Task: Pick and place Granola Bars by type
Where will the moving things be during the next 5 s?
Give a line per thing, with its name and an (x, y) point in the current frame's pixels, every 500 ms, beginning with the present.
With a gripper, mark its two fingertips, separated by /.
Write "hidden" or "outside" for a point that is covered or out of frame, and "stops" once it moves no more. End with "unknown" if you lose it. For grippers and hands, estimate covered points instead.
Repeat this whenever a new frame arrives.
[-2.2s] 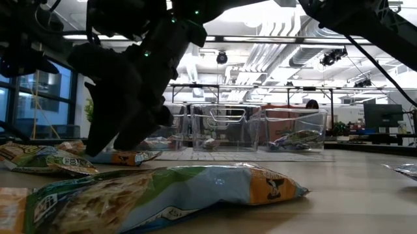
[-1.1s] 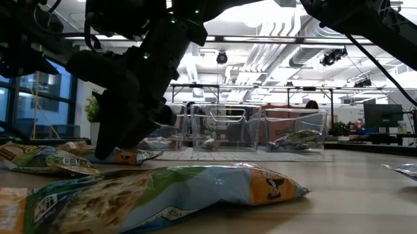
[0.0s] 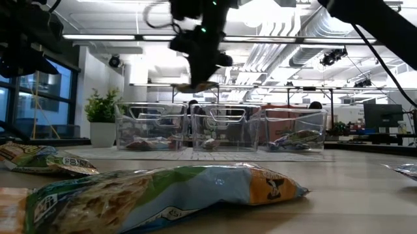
orange and blue granola bar: (194, 87) (216, 116) (222, 144) stops
green and orange granola bar: (44, 160) (44, 160) (44, 160) (44, 160) (44, 160) (44, 160) (44, 160) (39, 162) (21, 165) (33, 129) (126, 63)
robot's right gripper: (194, 87)/(198, 87) (222, 99)/(227, 100) (205, 85)/(213, 92) (129, 6)/(138, 28) (97, 33)/(119, 55) (32, 94)/(73, 115) (38, 114)/(75, 128) (9, 144)/(54, 157) outside/(23, 177) outside/(5, 124) (129, 56)/(134, 59)

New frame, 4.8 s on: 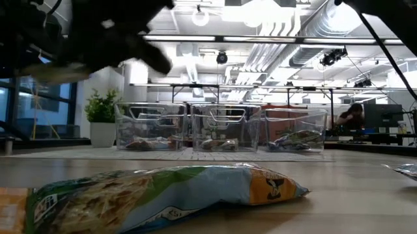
green and orange granola bar: (55, 73) (185, 70) (222, 108) (225, 140) stops
blue, green and orange granola bar: (147, 198) (147, 198) (147, 198) (147, 198) (147, 198) (147, 198) (147, 198) (148, 198) (149, 197) (152, 180) (165, 93)
robot's left gripper: (51, 75)/(55, 56) (51, 75)/(55, 56) (51, 75)/(54, 56) (45, 74)/(46, 55) (43, 76)/(43, 57) stops
robot's right gripper: (58, 64)/(66, 69) (201, 60)/(204, 61) (228, 102)/(232, 102) (210, 88)/(219, 91) outside outside/(223, 15) (229, 25)/(194, 79) (192, 104)/(171, 125) (179, 196)/(157, 190) (174, 213)/(164, 204) (150, 104)/(152, 108)

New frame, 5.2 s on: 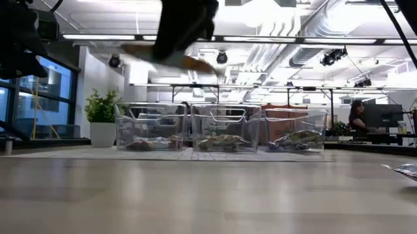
blue, green and orange granola bar: (169, 58) (216, 73) (222, 140) stops
orange and blue granola bar: (409, 172) (409, 172) (409, 172) (409, 172) (409, 172) (409, 172) (409, 172) (409, 172) (409, 170) (408, 167) (381, 140)
robot's right gripper: (159, 58)/(162, 62) (209, 71)/(213, 72) (222, 91)/(228, 93) (212, 62)/(218, 69) (303, 28)/(302, 38) outside outside outside outside outside outside

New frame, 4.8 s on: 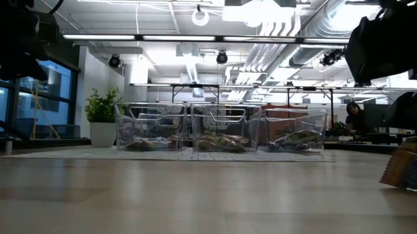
orange and blue granola bar: (408, 167) (340, 100) (236, 66) (235, 93) (225, 141) stops
robot's left gripper: (46, 80)/(47, 63) (46, 80)/(47, 63) (46, 80)/(47, 63) (46, 80)/(47, 63) (51, 77)/(51, 60) (62, 55)/(54, 32) (82, 56)/(69, 30) (100, 62)/(90, 40) (111, 68)/(105, 49) (115, 74)/(112, 59) (116, 74)/(112, 61)
robot's right gripper: outside (328, 102)/(326, 107) (226, 67)/(228, 68) (225, 75)/(230, 79) (214, 62)/(220, 70) outside outside outside (296, 14)/(296, 14) (303, 65)/(303, 65) (314, 97)/(314, 97)

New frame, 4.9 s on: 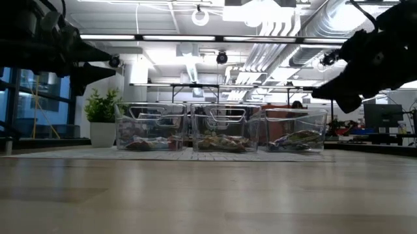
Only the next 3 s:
robot's right gripper: (311, 93)/(311, 93) (309, 54)/(309, 54) (325, 57)/(325, 57) stops

